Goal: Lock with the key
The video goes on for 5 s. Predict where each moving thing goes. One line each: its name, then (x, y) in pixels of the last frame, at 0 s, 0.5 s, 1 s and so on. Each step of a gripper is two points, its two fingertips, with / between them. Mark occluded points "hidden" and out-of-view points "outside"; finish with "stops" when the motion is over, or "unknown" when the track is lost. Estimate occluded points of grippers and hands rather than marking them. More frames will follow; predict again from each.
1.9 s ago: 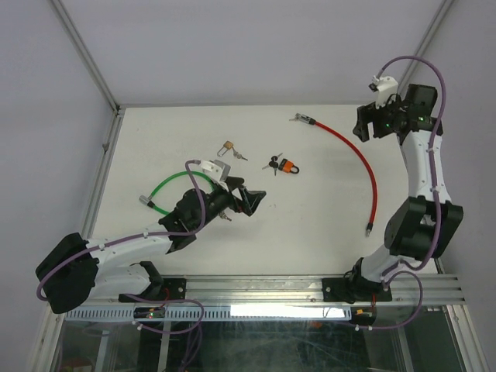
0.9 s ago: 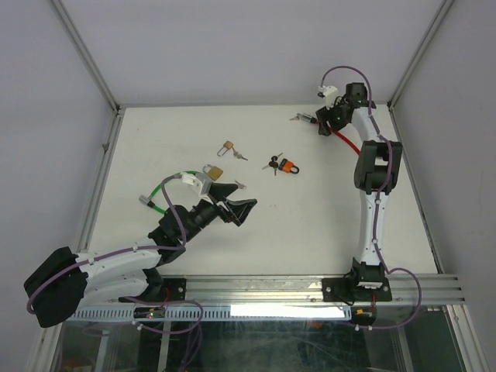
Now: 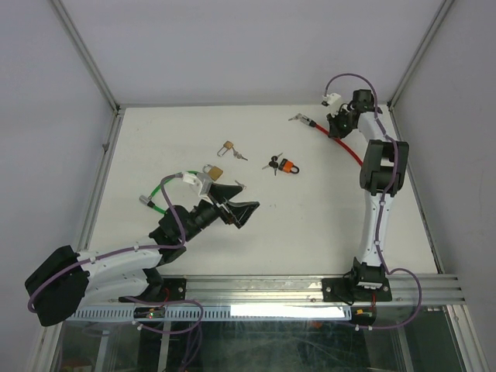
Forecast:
red cable lock: (360, 160) (359, 157) (345, 158) (324, 162) (311, 164) (299, 166) (284, 169) (269, 172) (264, 172) (270, 176) (269, 178)
robot's left gripper: (242, 187)/(258, 202) (247, 184)/(261, 200) (264, 165)/(275, 178) (282, 132)/(290, 147) (295, 131)/(299, 147) (305, 137)/(305, 146) (296, 147)/(297, 149) (269, 134)/(270, 136) (266, 135)/(267, 136) (272, 139)/(274, 140) (262, 129)/(268, 139)
robot's right gripper: (332, 135)/(332, 135) (338, 111)/(339, 111) (323, 113)/(324, 112) (309, 115)/(309, 115) (296, 118)/(296, 117) (288, 123)/(288, 123) (285, 130)/(285, 130) (295, 155)/(301, 138) (268, 182)/(272, 161) (257, 177)/(257, 176) (258, 184)/(258, 183)

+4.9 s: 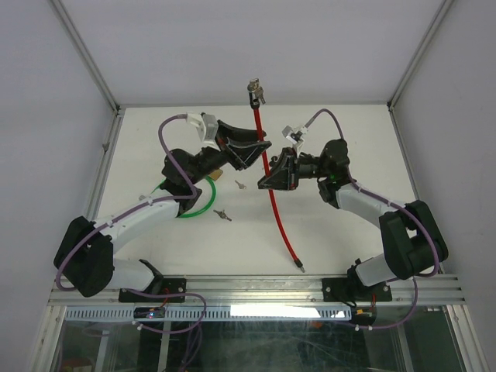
red cable lock: (269, 178) (267, 178) (266, 178) (266, 176) (263, 172) (258, 162) (253, 152) (251, 152) (251, 158) (251, 164) (250, 168)
robot's left gripper: (265, 132)/(270, 141) (264, 124)/(267, 139) (266, 117)/(269, 130) (267, 119)/(270, 129) (269, 126)/(270, 128) (255, 121)/(256, 123) (256, 105)/(256, 108) (264, 109)/(264, 111) (266, 114)/(265, 116) (265, 120)/(264, 121) (259, 123)/(258, 124)
robot's right gripper: (258, 183)/(258, 182) (258, 189)/(258, 187) (258, 190)/(257, 188) (257, 190)/(257, 188) (258, 190)/(257, 188) (275, 190)/(275, 163) (291, 204)/(283, 174) (280, 226)/(262, 209) (274, 235)/(254, 226) (263, 239)/(253, 235) (255, 243)/(252, 241)

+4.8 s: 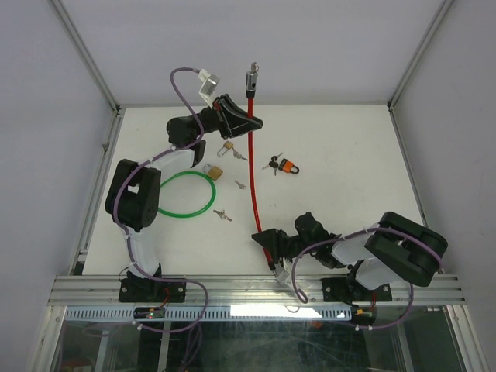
red cable lock: (251, 167) (249, 169) (246, 170) (244, 172) (241, 173) (244, 183) (248, 194) (249, 194) (250, 194) (251, 194) (254, 195)
robot's left gripper: (261, 122)/(261, 124) (258, 123)/(257, 124) (258, 124)/(257, 125) (252, 119)/(252, 120) (245, 139)/(246, 141) (236, 161)/(236, 163) (239, 166)/(239, 169) (240, 168)/(241, 170) (241, 170)/(241, 172) (242, 170)/(242, 173) (244, 174)/(244, 177)
robot's right gripper: (256, 241)/(251, 238) (254, 245)/(251, 244) (248, 245)/(246, 245) (247, 237)/(246, 236) (238, 209)/(237, 205) (250, 211)/(249, 209) (254, 208)/(253, 207) (254, 211)/(253, 210) (256, 208)/(255, 207) stops

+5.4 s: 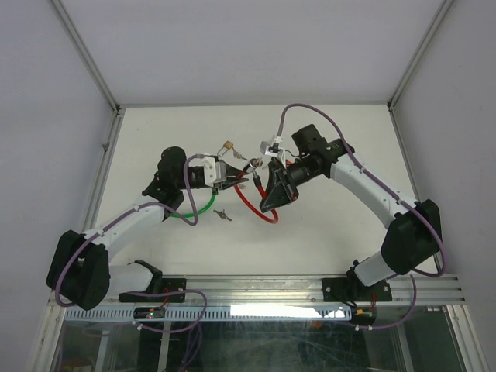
red cable lock: (256, 195) (258, 196) (260, 197) (263, 198) (265, 199) (267, 199) (267, 198) stops
robot's left gripper: (249, 176)/(249, 179) (249, 182)/(250, 185) (250, 184)/(250, 187) (249, 183)/(250, 186) (250, 189)/(251, 192) (253, 196)/(252, 198) (256, 198)/(255, 200) stops
robot's right gripper: (262, 209)/(261, 208) (273, 209)/(272, 207) (274, 210)/(273, 208) (278, 208)/(277, 206) (281, 208)/(280, 205) (283, 208)/(282, 205) (283, 203)/(283, 200) (285, 192)/(285, 189) stops

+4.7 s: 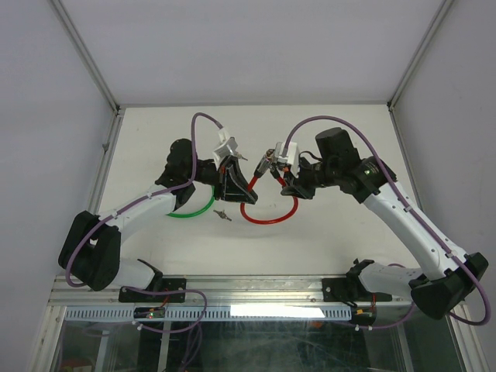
red cable lock: (268, 194) (268, 195) (269, 199) (273, 205) (271, 205) (268, 203) (265, 200) (262, 198) (259, 195) (256, 193) (252, 190)
robot's left gripper: (257, 199)/(256, 201) (258, 198)/(257, 200) (256, 192)/(255, 194) (256, 194)/(255, 197) (261, 204)/(259, 206) (262, 203)/(260, 205) (261, 204)/(259, 206) (259, 206)/(257, 209) (260, 207)/(258, 209) (256, 207)/(254, 209) (239, 161)/(240, 163)
robot's right gripper: (283, 191)/(283, 188) (281, 192)/(282, 189) (288, 202)/(288, 199) (292, 200)/(292, 197) (281, 212)/(281, 209) (277, 222)/(277, 220) (285, 214)/(284, 211) (278, 217)/(278, 214) (279, 222)/(278, 219) (288, 211)/(288, 208) (295, 186)/(295, 183)

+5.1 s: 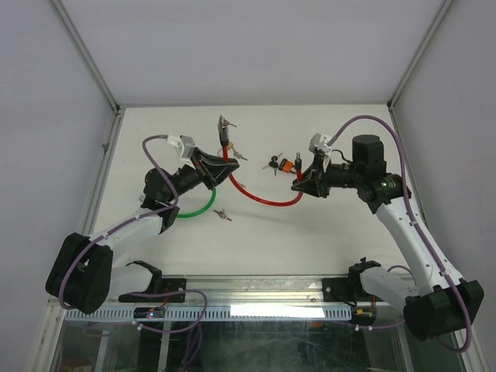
red cable lock: (252, 190) (254, 192) (252, 190) (263, 201) (281, 219) (280, 221) (278, 223) (280, 214) (284, 202) (285, 196) (285, 192)
robot's left gripper: (237, 162)/(239, 163) (246, 163)/(247, 164) (243, 160)/(245, 160) (252, 161)/(253, 163) (256, 177)/(256, 180) (259, 175)/(259, 178) (268, 175)/(267, 177) (271, 165)/(269, 175) (264, 146)/(269, 168) (272, 143)/(277, 151) (275, 144)/(276, 146)
robot's right gripper: (292, 186)/(293, 183) (283, 180)/(284, 178) (283, 189)/(284, 187) (292, 183)/(293, 181) (300, 185)/(307, 178) (281, 206)/(281, 180) (256, 198)/(255, 181) (256, 192)/(256, 191) (266, 174)/(267, 172) (270, 170)/(271, 169) (270, 170)/(271, 168)

